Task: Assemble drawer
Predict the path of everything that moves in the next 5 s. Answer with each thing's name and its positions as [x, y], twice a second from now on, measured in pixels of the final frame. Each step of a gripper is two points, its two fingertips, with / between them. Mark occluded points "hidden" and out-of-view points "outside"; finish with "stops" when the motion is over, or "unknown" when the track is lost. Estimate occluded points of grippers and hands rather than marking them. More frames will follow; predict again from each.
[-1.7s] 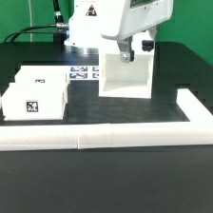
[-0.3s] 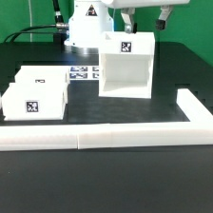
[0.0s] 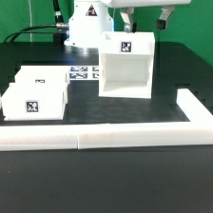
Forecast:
white drawer housing: [127, 65] [127, 65] [127, 65] [127, 65] [127, 65] [127, 66] [129, 70] [132, 83] [132, 92] stops
gripper: [133, 32]/[159, 30] [133, 32]/[164, 31] [133, 35]/[164, 33] [136, 43]/[165, 42] [147, 43]/[154, 43] [150, 43]/[151, 43] [151, 44]/[153, 44] [157, 58]/[159, 58] [161, 66]/[164, 66] stops

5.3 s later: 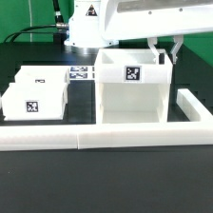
white drawer housing: [133, 91] [137, 88] [142, 85] [146, 82] [154, 80] [158, 82] [164, 89] [168, 90] stops
gripper: [164, 65]/[167, 65] [166, 65]/[169, 65] [173, 62]/[175, 62] [172, 61]/[174, 61] [173, 61]/[174, 61] [175, 65]/[176, 66] [182, 74]/[183, 75] [186, 77]/[187, 77] [182, 74]/[193, 80] [179, 72]/[197, 81] [169, 55]/[198, 60]

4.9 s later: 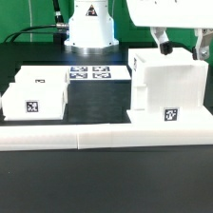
gripper: [169, 55]/[198, 59] [163, 56]/[199, 58] [146, 45]/[188, 41] [103, 45]/[144, 38] [89, 47]/[129, 39] [59, 58]/[98, 54] [54, 63]/[92, 59] [47, 72]/[82, 69] [42, 96]/[76, 94] [46, 103]/[80, 102] [57, 103]/[69, 102]

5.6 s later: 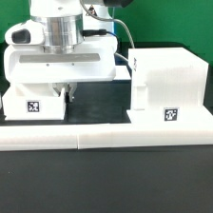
white drawer tray with knob: [36, 101] [45, 100] [54, 98] [62, 99] [68, 102] [78, 104] [87, 108] [87, 108] [89, 108] [91, 108] [97, 109]
gripper: [62, 103]/[64, 103] [74, 96]/[77, 96] [84, 93]/[86, 93] [76, 97]/[78, 96] [72, 97]/[74, 96] [78, 100]/[79, 99] [82, 103]/[83, 102] [81, 103]/[82, 102] [82, 104]/[82, 103] [80, 104]/[81, 103] [90, 104]/[90, 103]

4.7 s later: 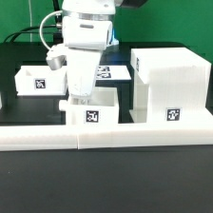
white drawer tray with knob: [92, 109] [101, 109] [108, 110] [114, 111] [114, 111] [116, 111] [117, 111] [118, 111] [118, 111] stops
gripper: [83, 104]/[83, 104] [89, 104]/[89, 103] [96, 105]/[96, 104] [100, 106]/[100, 105] [102, 107]/[102, 106] [102, 107]/[102, 106] [103, 107]/[103, 106] [106, 107]/[106, 106] [106, 107]/[106, 107] [105, 107]/[105, 107] [104, 107]/[104, 106]

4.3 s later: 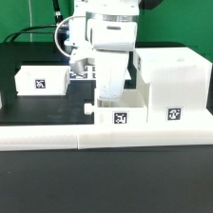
white drawer tray with knob: [119, 111] [119, 111] [120, 111] [120, 111] [126, 112] stops
gripper: [105, 107]/[105, 107] [104, 107]/[104, 106] [105, 107]/[105, 106] [104, 107]/[104, 106] [110, 108]/[110, 107] [110, 110]/[109, 106] [111, 101]/[107, 88] [92, 87]/[89, 73] [72, 91]/[70, 77] [63, 101]/[60, 85] [82, 113]/[79, 95]

